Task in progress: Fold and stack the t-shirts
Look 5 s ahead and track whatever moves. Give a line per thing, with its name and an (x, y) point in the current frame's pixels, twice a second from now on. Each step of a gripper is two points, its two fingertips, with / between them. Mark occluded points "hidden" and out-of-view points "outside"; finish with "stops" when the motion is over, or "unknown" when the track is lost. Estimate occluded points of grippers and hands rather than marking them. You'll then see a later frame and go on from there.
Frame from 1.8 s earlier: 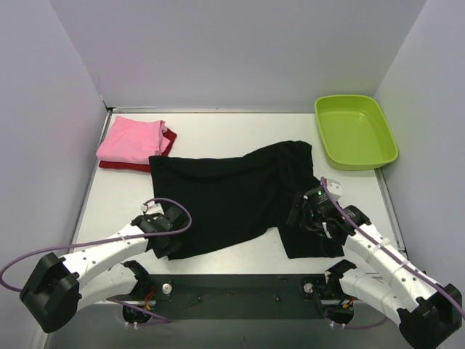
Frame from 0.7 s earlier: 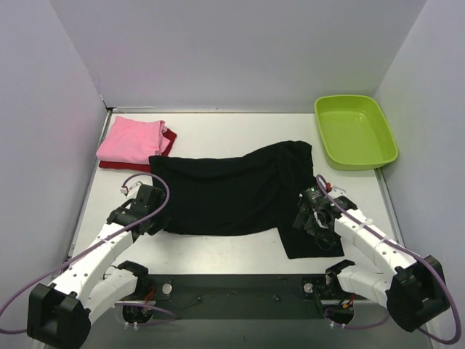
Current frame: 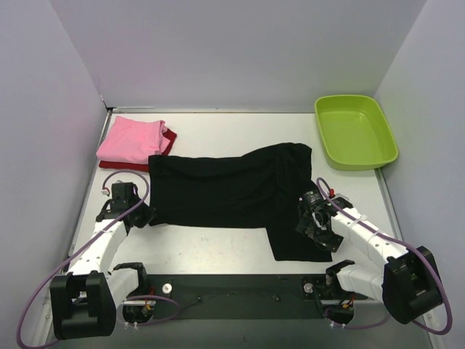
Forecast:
black t-shirt with blue star: (246, 196) (244, 196) (238, 198) (237, 198) (237, 198) (236, 197) (237, 182) (233, 185) (235, 218) (238, 250) (239, 229)
left gripper: (150, 217)/(153, 215) (148, 216)/(151, 213) (139, 210)/(141, 207) (137, 209)/(139, 206) (137, 209)/(139, 206) (137, 204)/(139, 201) (134, 158)/(135, 154) (126, 119)/(127, 115) (130, 122)/(131, 118) (134, 126)/(134, 121) (145, 121)/(145, 116)
right gripper: (297, 230)/(315, 239) (293, 233)/(312, 242) (281, 238)/(302, 244) (282, 251)/(302, 257) (290, 256)/(299, 260) (287, 243)/(291, 247) (300, 173)/(302, 177) (313, 124)/(313, 129) (327, 119)/(326, 124) (340, 114)/(339, 119) (325, 107)/(325, 111)

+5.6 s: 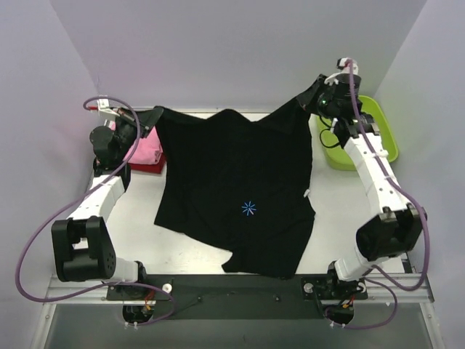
black t-shirt with blue star: (239, 187) (251, 171) (262, 250) (251, 255) (251, 206) (250, 186) stops
left gripper: (161, 111)/(161, 108) (105, 125)/(102, 119) (76, 179)/(73, 172) (127, 132)/(124, 127) (156, 148)/(156, 144) (166, 122)/(166, 118) (151, 89)/(181, 96) (192, 122)/(218, 137) (171, 192)/(195, 183) (148, 204)/(178, 190) (151, 211)/(181, 195)
right gripper: (298, 97)/(300, 101) (329, 69)/(329, 73) outside (409, 159)/(409, 165) (320, 115)/(322, 119) (295, 97)/(298, 100) (283, 106)/(298, 112) (264, 148)/(280, 151) (267, 196)/(283, 198) (266, 207)/(284, 209) (269, 212)/(286, 214)

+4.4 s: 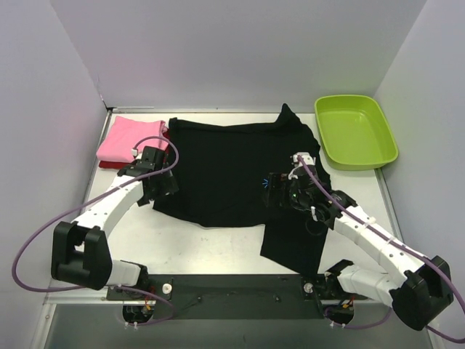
left gripper: (147, 203)/(177, 190) (150, 210)/(181, 195) (150, 206)/(182, 190) (148, 211)/(181, 195) (145, 217)/(178, 201) (140, 223)/(174, 206) (142, 218)/(176, 198) (152, 216)/(185, 196) (151, 226)/(183, 205) (145, 239)/(177, 213) (147, 232)/(178, 207)
right gripper: (266, 207)/(283, 208) (269, 211)/(286, 213) (269, 213)/(286, 215) (268, 214)/(286, 216) (269, 216)/(286, 218) (270, 216)/(287, 219) (274, 211)/(291, 215) (278, 211)/(294, 216) (282, 219)/(298, 225) (286, 229)/(303, 236) (286, 228)/(302, 234)

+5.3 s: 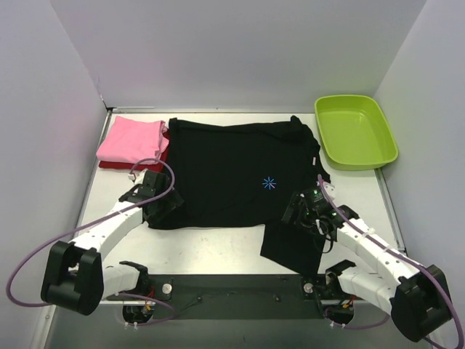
folded pink t-shirt: (134, 140) (134, 140) (134, 140) (134, 140) (134, 140) (134, 140) (133, 141) (126, 134) (121, 128) stops
folded dark red t-shirt: (137, 150) (137, 150) (137, 150) (137, 150) (137, 150) (137, 150) (137, 149) (130, 143) (125, 136) stops
left gripper: (153, 225)/(182, 201) (154, 226)/(183, 204) (157, 218)/(184, 197) (159, 196)/(185, 177) (153, 173)/(176, 153) (143, 159)/(165, 136) (143, 159)/(165, 137) (137, 150)/(158, 131) (132, 143)/(151, 124) (134, 138)/(156, 117) (164, 148)/(187, 131)
right gripper: (283, 221)/(300, 227) (282, 229)/(299, 234) (280, 226)/(297, 232) (275, 208)/(291, 214) (270, 203)/(286, 209) (267, 211)/(284, 216) (267, 213)/(284, 217) (267, 214)/(284, 219) (264, 213)/(281, 216) (260, 180)/(276, 184) (255, 145)/(271, 149)

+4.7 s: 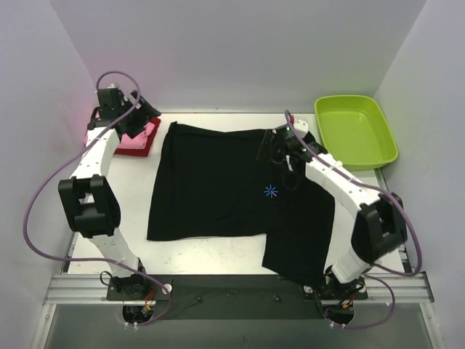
black t-shirt with blue star: (247, 193) (247, 193) (247, 193) (247, 192) (249, 187) (250, 181) stops
left gripper: (136, 135)/(160, 113) (184, 158)/(207, 144) (198, 174)/(219, 164) (204, 187)/(224, 178) (204, 191)/(224, 183) (207, 193)/(226, 185) (209, 196)/(229, 188) (202, 197)/(221, 189) (185, 213)/(204, 205) (185, 220)/(204, 212) (181, 222)/(201, 214)
right gripper: (258, 159)/(275, 163) (252, 135)/(268, 140) (265, 128)/(281, 136) (268, 120)/(283, 128) (269, 106)/(281, 117) (272, 95)/(279, 108) (276, 98)/(283, 110) (280, 143)/(296, 151) (284, 197)/(301, 202) (278, 209)/(295, 213) (276, 215)/(294, 220)

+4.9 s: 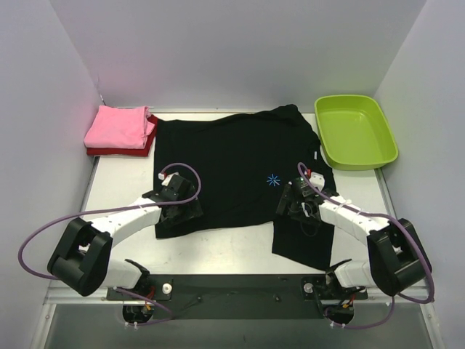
black t-shirt with blue star: (250, 181) (248, 184) (246, 188) (246, 188) (246, 188) (246, 188) (244, 198) (241, 210) stops
left gripper: (182, 221)/(203, 213) (175, 227)/(194, 217) (167, 233)/(185, 222) (184, 197)/(203, 190) (181, 193)/(201, 186) (184, 195)/(203, 189) (188, 211)/(207, 205) (184, 231)/(203, 226) (179, 229)/(198, 223) (173, 217)/(192, 211) (169, 210)/(187, 203)
right gripper: (277, 213)/(294, 217) (275, 227)/(290, 232) (272, 240)/(286, 246) (258, 193)/(275, 197) (255, 186)/(272, 190) (254, 191)/(271, 194) (247, 210)/(263, 212) (250, 225)/(266, 227) (260, 201)/(277, 207) (272, 164)/(291, 176) (280, 142)/(299, 158)

